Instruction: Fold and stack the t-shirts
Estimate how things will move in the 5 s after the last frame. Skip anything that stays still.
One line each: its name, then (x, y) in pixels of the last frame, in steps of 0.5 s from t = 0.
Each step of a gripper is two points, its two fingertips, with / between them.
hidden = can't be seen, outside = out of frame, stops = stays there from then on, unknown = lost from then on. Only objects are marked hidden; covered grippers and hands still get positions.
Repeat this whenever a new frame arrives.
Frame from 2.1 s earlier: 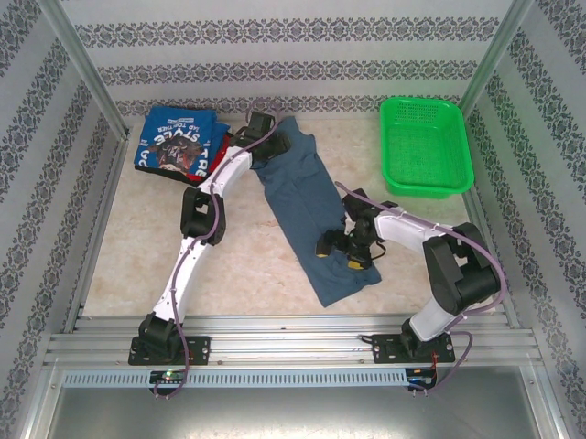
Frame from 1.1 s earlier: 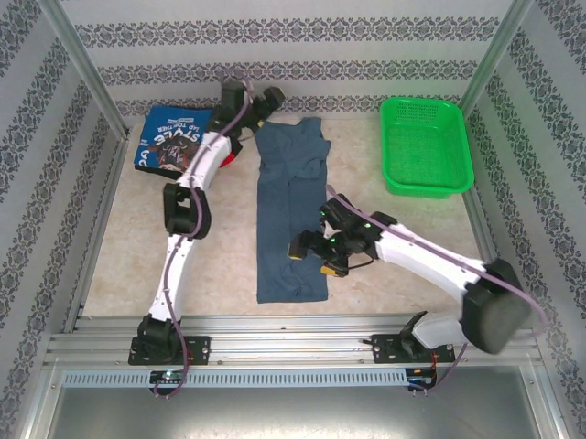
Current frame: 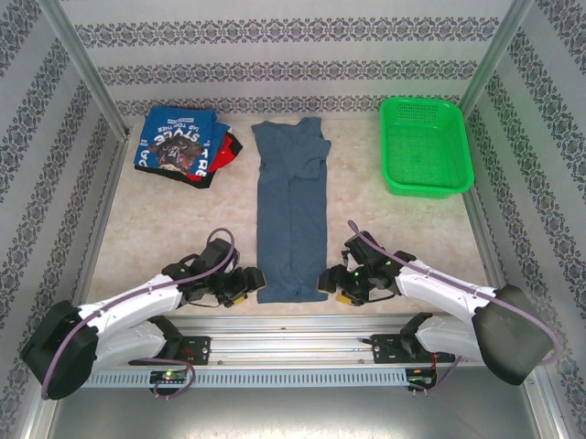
slate blue t-shirt: (292, 210) (292, 210) (292, 210) (292, 210) (292, 207) (293, 210) (294, 219) (295, 213) (295, 199) stops
robot's left gripper: (247, 296)/(264, 286) (255, 301)/(268, 293) (256, 302)/(268, 295) (258, 301)/(266, 297) (279, 287)/(279, 287) (270, 282)/(271, 282) (259, 299)/(259, 299) (258, 294)/(258, 294) (258, 238)/(259, 237) (266, 214)/(266, 214) (265, 204)/(265, 203)
robot's right gripper: (320, 290)/(337, 298) (316, 293)/(333, 301) (318, 294)/(332, 301) (322, 297)/(331, 300) (310, 282)/(310, 283) (321, 290)/(321, 290) (328, 300)/(329, 300) (330, 299)/(331, 299) (325, 235)/(326, 236) (331, 219)/(332, 220) (326, 210)/(327, 210)

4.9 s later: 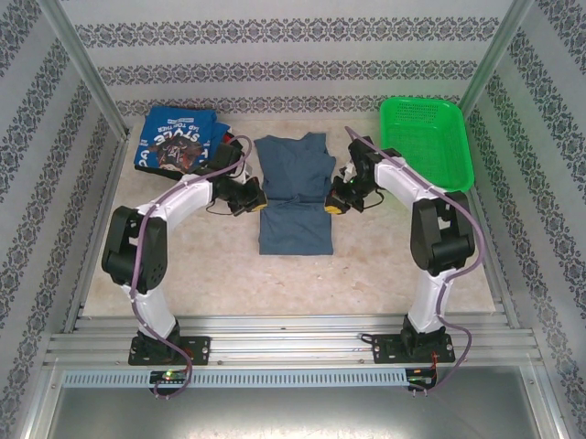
slate blue t-shirt: (296, 195) (296, 193) (296, 193) (296, 193) (296, 193) (296, 192) (296, 193) (298, 222) (299, 218) (300, 207) (301, 207)
robot's left gripper: (265, 204)/(265, 204) (268, 203)/(268, 203) (259, 184)/(275, 172) (249, 247)/(263, 237) (259, 258)/(271, 249) (266, 251)/(273, 246) (269, 237)/(269, 237) (263, 277)/(263, 277) (262, 237)/(262, 237) (268, 197)/(269, 197) (267, 186)/(267, 186)
robot's right gripper: (327, 210)/(328, 210) (327, 209)/(328, 209) (324, 177)/(337, 187) (330, 240)/(345, 249) (321, 248)/(333, 256) (318, 243)/(324, 246) (322, 245)/(323, 245) (325, 282)/(326, 283) (331, 234)/(332, 235) (334, 197)/(335, 198) (331, 184)/(332, 185)

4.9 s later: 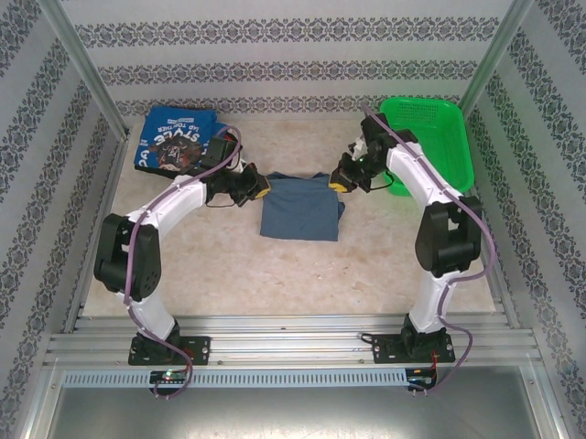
slate blue t-shirt: (301, 207) (301, 206) (301, 201) (301, 201) (302, 201) (303, 199) (303, 198) (303, 198) (306, 198) (311, 198) (287, 172)
robot's left gripper: (268, 189)/(268, 189) (269, 182)/(269, 182) (264, 172)/(271, 163) (258, 140)/(272, 126) (281, 177)/(286, 172) (282, 177)/(291, 167) (254, 172)/(272, 161) (262, 210)/(283, 203) (268, 207)/(281, 206) (290, 197)/(292, 198) (273, 155)/(275, 156)
robot's right gripper: (332, 186)/(333, 187) (331, 184)/(331, 185) (334, 171)/(343, 180) (326, 152)/(336, 162) (312, 174)/(314, 177) (321, 177)/(324, 180) (319, 154)/(335, 163) (324, 189)/(340, 198) (326, 200)/(341, 210) (336, 204)/(350, 213) (339, 211)/(353, 221)

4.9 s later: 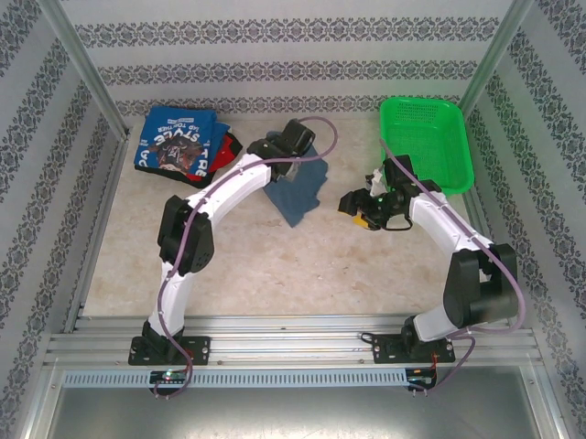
slate blue t-shirt: (295, 177) (258, 152) (237, 136) (225, 131) (200, 128) (191, 132) (182, 136) stops
robot's left gripper: (278, 162)/(280, 162) (242, 140)/(243, 141) (230, 120)/(231, 121) (206, 115)/(208, 116) (154, 114)/(156, 114) (148, 131)/(149, 131) (127, 132)/(155, 122) (156, 172)/(168, 162) (194, 158)/(222, 157) (192, 149)/(219, 156) (199, 151)/(205, 152)
robot's right gripper: (339, 211)/(353, 221) (339, 216)/(353, 226) (334, 219)/(347, 229) (329, 220)/(343, 230) (316, 218)/(330, 227) (306, 214)/(320, 222) (304, 218)/(319, 227) (307, 214)/(323, 224) (315, 219)/(332, 229) (327, 219)/(343, 229) (332, 224)/(348, 235)

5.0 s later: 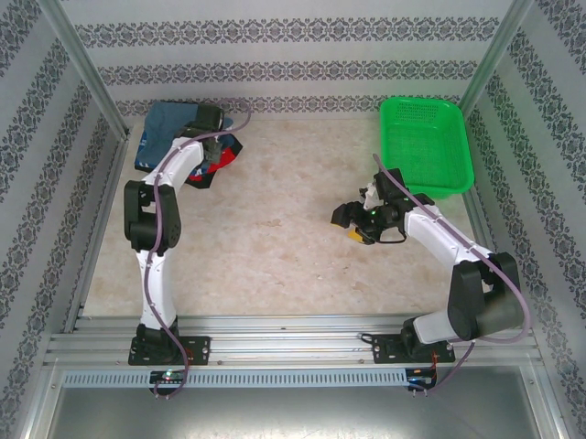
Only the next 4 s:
robot's left gripper: (199, 151)/(205, 153) (182, 137)/(184, 138) (200, 154)/(203, 154) (213, 161)/(229, 161) (190, 121)/(216, 116) (142, 145)/(170, 133) (155, 236)/(185, 227) (166, 215)/(196, 211) (169, 204)/(200, 203)
robot's right gripper: (332, 224)/(348, 235) (332, 223)/(347, 234) (331, 223)/(346, 234) (331, 223)/(346, 234) (332, 219)/(350, 232) (378, 210)/(407, 221) (396, 231)/(428, 239) (384, 199)/(414, 202) (380, 198)/(410, 199)

